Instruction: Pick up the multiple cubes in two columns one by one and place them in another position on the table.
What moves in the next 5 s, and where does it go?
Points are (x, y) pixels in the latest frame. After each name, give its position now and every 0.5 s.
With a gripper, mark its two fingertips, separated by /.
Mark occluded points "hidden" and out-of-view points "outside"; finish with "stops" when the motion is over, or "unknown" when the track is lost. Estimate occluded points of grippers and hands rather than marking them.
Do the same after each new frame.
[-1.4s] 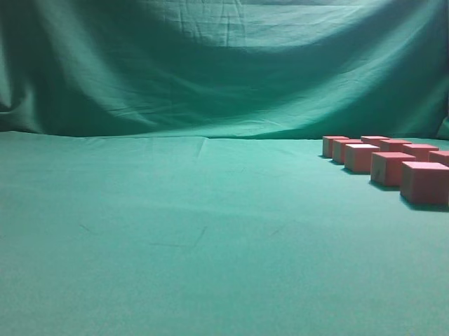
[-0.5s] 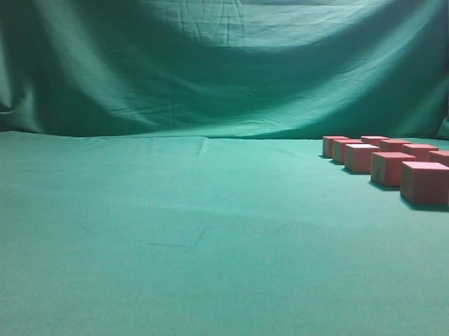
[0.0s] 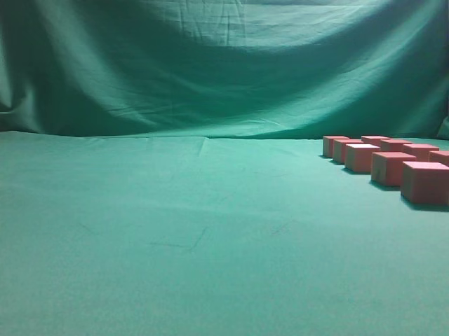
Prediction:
pink cube: (425, 183) (425, 183) (425, 183) (425, 183) (425, 183) (425, 183) (425, 183) (426, 180) (371, 78) (303, 113) (286, 137)
black robot gripper: outside outside outside outside outside (388, 131)/(443, 134) (394, 156)/(445, 155) (401, 184)/(446, 178) (348, 83)/(387, 79) (286, 120)/(314, 116) (266, 142)/(298, 136)

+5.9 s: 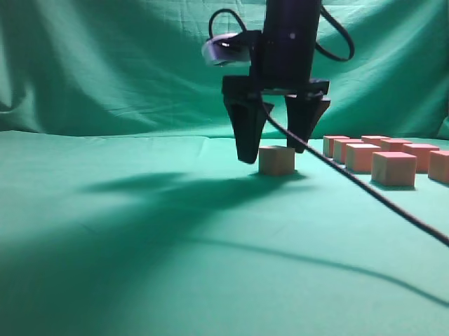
pink cube: hidden hidden hidden hidden hidden hidden (285, 76) (269, 100) (251, 126) (235, 148) (235, 154)
black robot gripper: (248, 162)/(297, 152) outside outside outside outside outside (269, 86)/(292, 81) (255, 109)/(275, 104) (240, 135)/(257, 130) (226, 157)/(240, 152) (224, 166)/(240, 160)

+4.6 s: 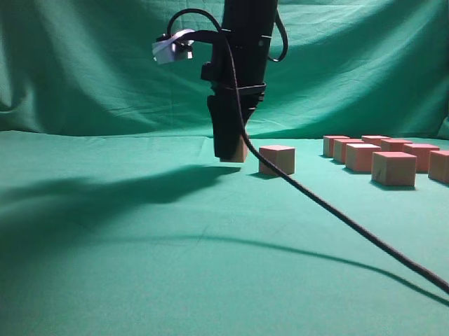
pink cube: (234, 148) (235, 154) stops
pink cube: (393, 169) (393, 169) (393, 169) (393, 169) (393, 169) (393, 168) (393, 167) (358, 163) (277, 154) (196, 145) (191, 155)
black robot gripper: (224, 158)/(239, 153) (224, 167)/(240, 161) (212, 116)/(238, 110) outside (388, 60)/(448, 64) (374, 99)/(432, 99) (369, 145)/(413, 142) (333, 167)/(368, 162) (255, 157)/(289, 153) (178, 148)/(210, 143) (173, 159)/(204, 153)

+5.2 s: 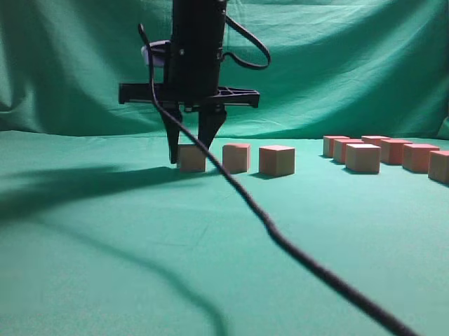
pink cube: (445, 167) (445, 167) (445, 167) (445, 167) (445, 167) (444, 167) (441, 157) (395, 111) (210, 72) (152, 134) (159, 162)
black robot gripper: (173, 162)/(203, 156) (167, 162)/(207, 159) outside outside (419, 25)/(448, 27) (426, 105)/(448, 106) (430, 157)/(448, 155) (383, 111)/(409, 109) (195, 69)/(230, 66) (134, 131)/(170, 135) (141, 159)/(177, 161)

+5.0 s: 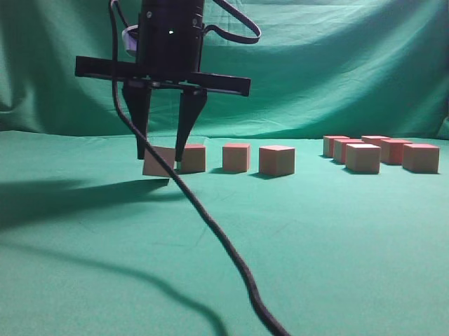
pink cube: (362, 158) (362, 158) (362, 158) (362, 158) (362, 158) (362, 158) (365, 158) (372, 135) (319, 61) (258, 64) (223, 114)
black robot gripper: (141, 159)/(177, 161) (129, 152)/(187, 155) (116, 146)/(196, 150) (99, 97)/(187, 105) outside (346, 95)/(406, 92) (348, 150)/(395, 148) (355, 144)/(387, 138) (300, 70)/(336, 64) (239, 74)/(276, 65) (204, 124)/(240, 114)

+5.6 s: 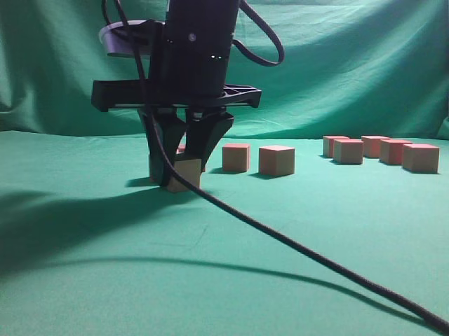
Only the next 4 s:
pink cube: (420, 158) (420, 158) (420, 158) (420, 158) (420, 158) (402, 132) (372, 87) (340, 48) (255, 127)
black robot gripper: (162, 185)/(197, 172) (152, 151)/(215, 139) (208, 55)/(275, 48) (295, 49)/(351, 46) (365, 124)/(421, 121) (377, 132)/(428, 127) (350, 94)/(394, 86) (320, 61)/(358, 51) (236, 142)/(269, 128)

